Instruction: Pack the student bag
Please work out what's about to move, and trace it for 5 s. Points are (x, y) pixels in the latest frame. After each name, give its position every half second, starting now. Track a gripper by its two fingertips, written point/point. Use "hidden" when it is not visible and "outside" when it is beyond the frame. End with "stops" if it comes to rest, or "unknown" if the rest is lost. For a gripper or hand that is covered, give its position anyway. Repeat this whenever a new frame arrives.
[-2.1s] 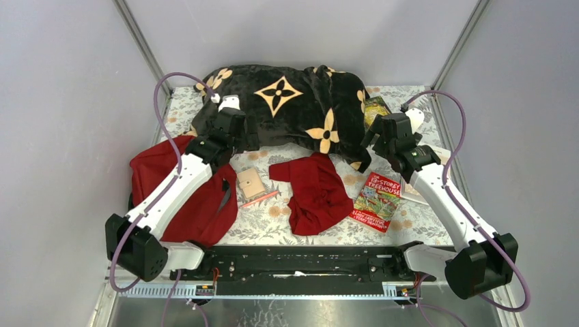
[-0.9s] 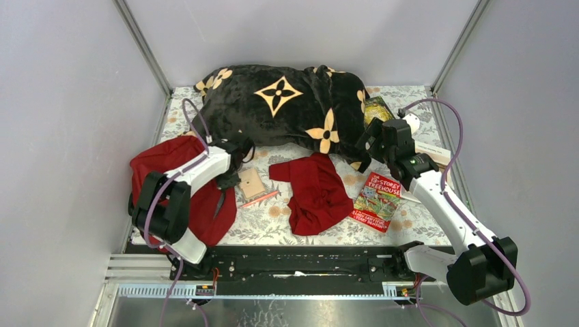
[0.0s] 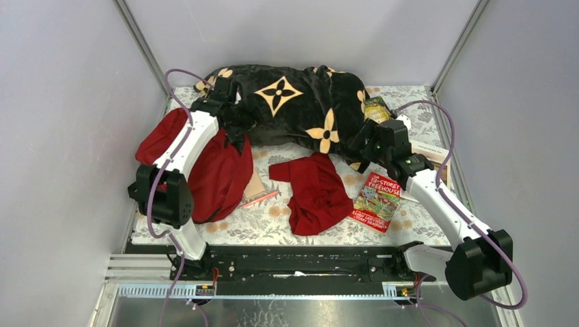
red backpack: (194, 169) (190, 172) (186, 168) (198, 169) (221, 173) (222, 172) (222, 172) (222, 172) (221, 172) (226, 175) (227, 176)
left gripper: (242, 152)/(238, 154) (257, 178)/(239, 181) (244, 179)/(233, 181) (250, 165)/(244, 167) (271, 155)/(266, 157) (256, 166)/(241, 170) (275, 199)/(261, 197) (273, 198)/(264, 196) (255, 168)/(250, 169) (230, 160)/(223, 162) (258, 149)/(241, 153)
right gripper: (351, 146)/(366, 160) (347, 150)/(362, 163) (344, 152)/(360, 165) (345, 154)/(361, 167) (346, 157)/(362, 169) (290, 179)/(306, 182) (289, 175)/(298, 179) (289, 174)/(296, 178) (287, 173)/(292, 176) (295, 167)/(308, 171) (388, 142)/(404, 152)

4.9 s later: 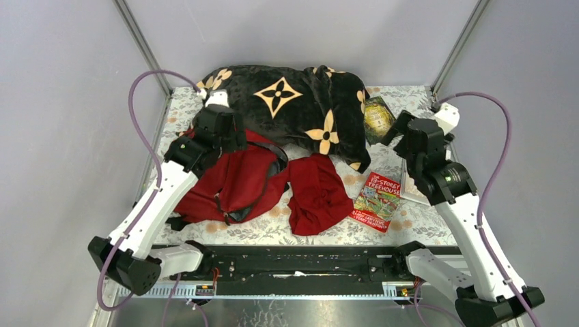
red Treehouse book: (376, 201) (376, 201) (376, 201) (376, 201) (376, 201) (376, 201) (377, 195) (379, 177) (360, 158) (326, 173) (314, 162)
left gripper: (243, 149)/(226, 153) (348, 152)/(331, 152) (372, 180)/(357, 175) (362, 193)/(349, 188) (367, 194)/(353, 190) (371, 196)/(358, 192) (371, 194)/(358, 191) (359, 191)/(344, 187) (323, 161)/(312, 160) (316, 165)/(313, 167) (308, 149)/(306, 152)
right gripper: (384, 143)/(400, 152) (412, 141)/(429, 154) (420, 149)/(435, 163) (408, 170)/(421, 186) (398, 182)/(411, 199) (389, 193)/(401, 212) (388, 201)/(394, 209) (390, 181)/(394, 186) (374, 158)/(376, 161) (338, 167)/(340, 171) (332, 165)/(336, 173)

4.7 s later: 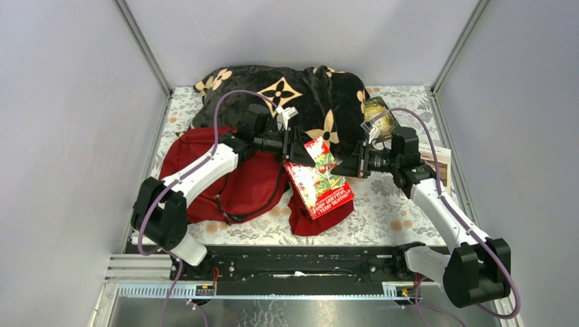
red Treehouse book: (318, 178) (311, 153) (305, 138) (308, 141) (333, 146) (358, 149) (333, 156) (279, 165) hidden hidden (210, 177)
left gripper: (315, 163)/(312, 166) (304, 139)/(301, 143) (297, 126)/(294, 130) (287, 134)/(280, 138) (278, 163)/(265, 165) (290, 187)/(282, 188) (268, 170)/(263, 173) (225, 150)/(221, 153) (219, 149)/(215, 151) (220, 151)/(217, 153) (225, 153)/(221, 156)
right gripper: (330, 170)/(333, 173) (332, 161)/(338, 173) (328, 151)/(333, 163) (320, 143)/(323, 146) (343, 148)/(346, 151) (366, 152)/(369, 155) (342, 154)/(345, 158) (290, 160)/(292, 163) (247, 159)/(250, 162) (227, 157)/(234, 162) (250, 159)/(265, 165)

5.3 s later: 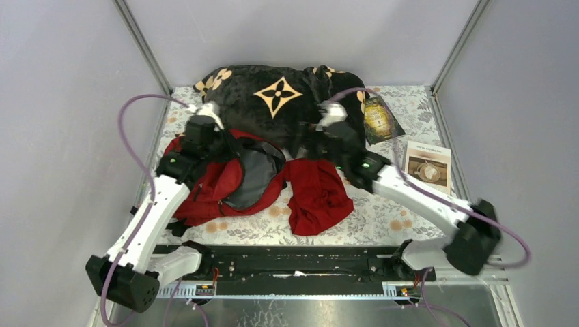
black pillow with gold flowers: (283, 108) (283, 108) (283, 108) (279, 108) (247, 101) stops
green and gold book: (380, 120) (380, 120) (380, 120) (380, 120) (376, 120) (371, 121) (366, 123) (368, 125) (371, 125) (370, 122) (355, 119)
left gripper: (237, 155)/(233, 158) (325, 150)/(309, 152) (387, 141)/(371, 143) (371, 140)/(359, 142) (330, 129)/(322, 133) (350, 129)/(340, 135) (361, 125)/(349, 135) (358, 125)/(345, 135) (362, 131)/(347, 137) (356, 128)/(340, 134) (335, 122)/(322, 128)
right gripper: (291, 152)/(308, 156) (366, 123)/(381, 137) (396, 104)/(412, 123) (401, 97)/(417, 115) (394, 104)/(410, 121) (386, 109)/(398, 127) (379, 116)/(387, 134) (382, 130)/(387, 137) (374, 127)/(377, 130) (372, 125)/(375, 128) (360, 126)/(363, 129)

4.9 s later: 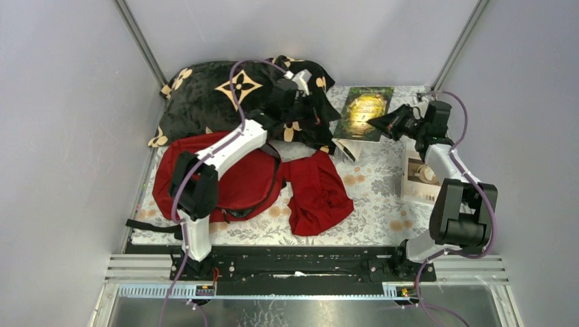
green and gold book: (364, 115) (334, 131) (328, 125) (326, 116) (331, 119) (340, 132) (355, 149) (358, 167) (342, 164) (286, 169) (246, 174)
left gripper: (338, 117)/(320, 125) (328, 135)/(325, 138) (321, 130)/(319, 134) (321, 122)/(318, 126) (327, 126)/(324, 129) (311, 147)/(301, 148) (299, 175)/(284, 173) (287, 181)/(281, 183) (269, 166)/(263, 167) (212, 152)/(207, 155) (218, 152)/(214, 154)
right gripper: (367, 121)/(370, 124) (342, 140)/(344, 143) (357, 147)/(372, 164) (353, 154)/(356, 169) (344, 129)/(347, 133) (352, 140)/(354, 143) (363, 153)/(366, 157) (365, 169)/(367, 173) (354, 165)/(357, 168) (303, 164)/(306, 168) (256, 164)/(259, 167)

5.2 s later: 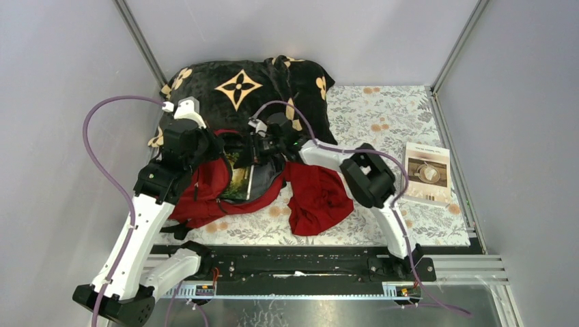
green and gold book: (228, 176) (215, 179) (221, 183) (222, 187) hidden hidden hidden hidden hidden hidden hidden
white book with coffee photo: (426, 173) (426, 173) (426, 173) (426, 173) (426, 173) (424, 173) (413, 172) (385, 164) (384, 164) (382, 174) (381, 192)
left gripper: (223, 152)/(219, 154) (226, 154)/(222, 157) (226, 155)/(222, 158) (241, 162)/(236, 164) (304, 178)/(293, 176) (344, 188)/(328, 184) (343, 187)/(328, 183) (340, 180)/(324, 177) (338, 183)/(322, 180) (344, 191)/(329, 187) (358, 202)/(344, 196)
right gripper: (234, 163)/(238, 166) (233, 163)/(244, 166) (243, 163)/(260, 164) (297, 155)/(312, 157) (373, 152)/(383, 162) (422, 153)/(431, 169) (418, 159)/(431, 179) (378, 165)/(390, 187) (375, 141)/(392, 160) (378, 139)/(398, 157) (387, 165)/(407, 186)

